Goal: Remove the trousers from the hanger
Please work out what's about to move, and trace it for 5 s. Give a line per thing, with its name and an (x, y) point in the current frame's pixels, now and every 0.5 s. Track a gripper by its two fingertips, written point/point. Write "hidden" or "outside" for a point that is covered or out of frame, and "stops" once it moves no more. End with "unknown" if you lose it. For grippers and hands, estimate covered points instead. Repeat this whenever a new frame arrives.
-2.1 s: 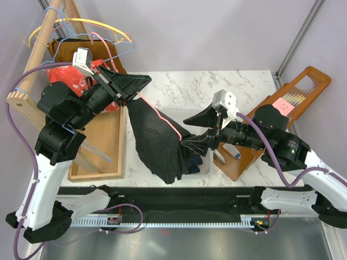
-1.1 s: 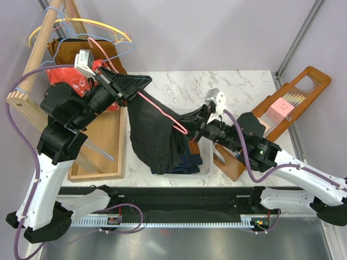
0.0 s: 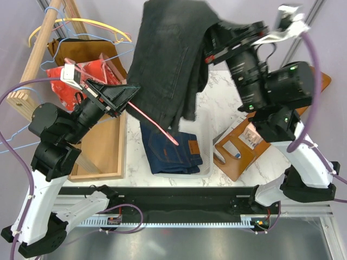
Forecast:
dark grey trousers: (171, 62) (208, 82) (189, 111) (175, 132) (167, 142) stops
pink wire hanger: (122, 96) (126, 96) (124, 97) (120, 98) (120, 98) (121, 96) (127, 96) (134, 97) (133, 99) (134, 102) (150, 101)
blue wire hanger: (51, 127) (52, 126) (58, 122) (59, 124) (62, 126) (62, 128) (64, 127) (65, 128) (66, 125) (63, 122) (55, 125)
robot's left gripper: (141, 85)/(141, 84) (144, 83)/(144, 82) (144, 85)/(144, 84) (142, 86)/(142, 86) (141, 86)/(141, 86) (142, 83)/(142, 83) (145, 84)/(145, 84) (156, 88)/(156, 88) (151, 89)/(151, 89) (151, 88)/(151, 88) (151, 95)/(152, 90)
robot's right gripper: (203, 10)/(203, 10) (201, 43)/(201, 43) (188, 93)/(188, 93) (188, 90)/(188, 90) (163, 135)/(165, 134) (172, 156)/(187, 144) (190, 157)/(199, 141) (170, 143)/(167, 129) (151, 137)/(159, 122) (149, 129)/(151, 127) (168, 129)/(168, 129)

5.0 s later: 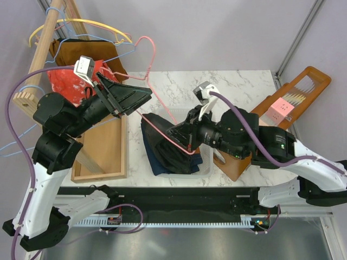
pink wire hanger: (148, 101) (172, 101) (176, 99) (130, 96) (97, 84) (77, 81) (66, 85) (53, 90) (60, 96) (66, 98) (69, 102)
blue wire hanger: (56, 125) (51, 123) (56, 121) (60, 120) (61, 121) (66, 122) (67, 124) (67, 125) (63, 123) (66, 124) (67, 125)
pink socket cube: (280, 110) (280, 110) (280, 110) (280, 110) (278, 109) (272, 105) stops
peach socket cube: hidden hidden hidden hidden (255, 128) (247, 123) stops
robot's left gripper: (151, 95)/(152, 90) (146, 112)/(142, 114) (126, 144)/(117, 157) (119, 161)/(113, 172) (119, 163)/(113, 173) (117, 162)/(111, 172) (119, 161)/(114, 170) (120, 161)/(115, 170) (121, 161)/(117, 170) (121, 162)/(116, 170) (122, 158)/(119, 164)
robot's right gripper: (168, 129)/(168, 129) (206, 136)/(206, 136) (191, 120)/(191, 120) (160, 117)/(160, 117) (130, 101)/(130, 101) (113, 98)/(113, 98) (106, 106)/(106, 106) (92, 114)/(92, 114) (98, 120)/(98, 120) (110, 113)/(125, 95) (173, 72)/(199, 70)

